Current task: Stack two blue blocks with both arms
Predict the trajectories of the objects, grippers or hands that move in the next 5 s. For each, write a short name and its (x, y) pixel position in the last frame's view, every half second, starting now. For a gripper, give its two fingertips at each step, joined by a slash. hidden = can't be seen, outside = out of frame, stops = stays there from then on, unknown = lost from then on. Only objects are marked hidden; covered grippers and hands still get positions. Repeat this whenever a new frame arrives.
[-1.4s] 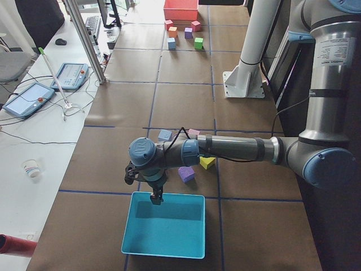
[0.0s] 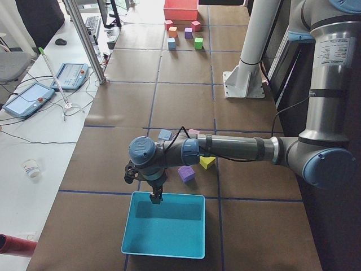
robot's left gripper: (162, 200)/(166, 179) (161, 198)/(165, 177) (161, 196)/(165, 175) (160, 195)/(165, 175) (160, 194)/(165, 174) (160, 193)/(165, 173) (160, 193)/(165, 173) (160, 193)/(165, 173) (160, 192)/(165, 172) (160, 191)/(165, 170) (157, 180)/(161, 161)
robot's right gripper: outside (176, 0)/outside (171, 12)/(170, 8) (170, 27)/(169, 23) (170, 36)/(168, 31) (169, 41)/(168, 35) (170, 43)/(168, 37) (170, 45)/(168, 39) (170, 46)/(169, 40) (169, 44)/(168, 40) (168, 39)/(168, 35)

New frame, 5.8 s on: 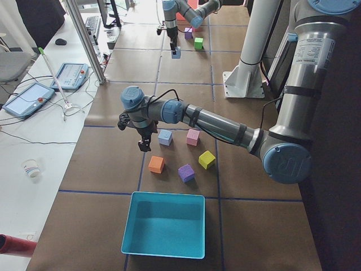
light blue block: (176, 53) (177, 62) (178, 72) (178, 79) stops
robot's left gripper: (150, 151)/(156, 134) (150, 147)/(156, 131) (150, 146)/(157, 130) (150, 145)/(157, 129) (151, 145)/(157, 129) (153, 141)/(160, 125) (162, 131)/(168, 117) (163, 133)/(169, 121) (160, 135)/(167, 123) (159, 139)/(166, 127) (162, 142)/(168, 130)
robot's right gripper: (174, 55)/(175, 51) (176, 70)/(177, 65) (175, 81)/(177, 76) (175, 82)/(177, 77) (175, 82)/(177, 75) (174, 79)/(176, 71) (174, 61)/(176, 53) (172, 42)/(174, 35) (167, 31)/(169, 24) (166, 27)/(167, 21) (165, 26)/(167, 19)

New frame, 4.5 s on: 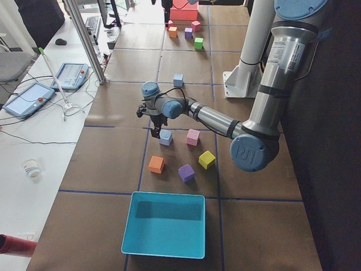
light blue block: (165, 137) (165, 137) (165, 138) (165, 136) (166, 126) (170, 105) (174, 85) (177, 74) (178, 71) stops
robot's left gripper: (159, 139)/(166, 127) (161, 142)/(168, 130) (164, 143)/(170, 131) (166, 142)/(170, 134) (165, 132)/(169, 125) (166, 110)/(168, 103) (175, 88)/(176, 82) (178, 75)/(179, 70) stops
robot's right gripper: (166, 27)/(167, 21) (166, 26)/(167, 19) (165, 23)/(166, 16) (167, 17)/(166, 10) (168, 10)/(167, 4) (172, 4)/outside outside stops

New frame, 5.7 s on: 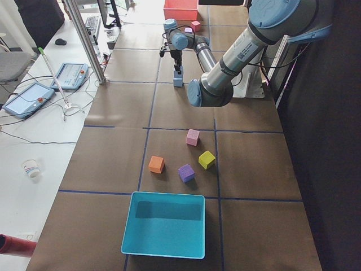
robot's left gripper: (180, 74)/(181, 70) (179, 75)/(180, 69) (178, 76)/(180, 68) (178, 75)/(179, 66) (179, 73)/(181, 64) (179, 89)/(183, 78) (169, 110)/(174, 98) (156, 141)/(161, 127) (147, 183)/(153, 164) (155, 208)/(159, 186) (158, 203)/(161, 182)

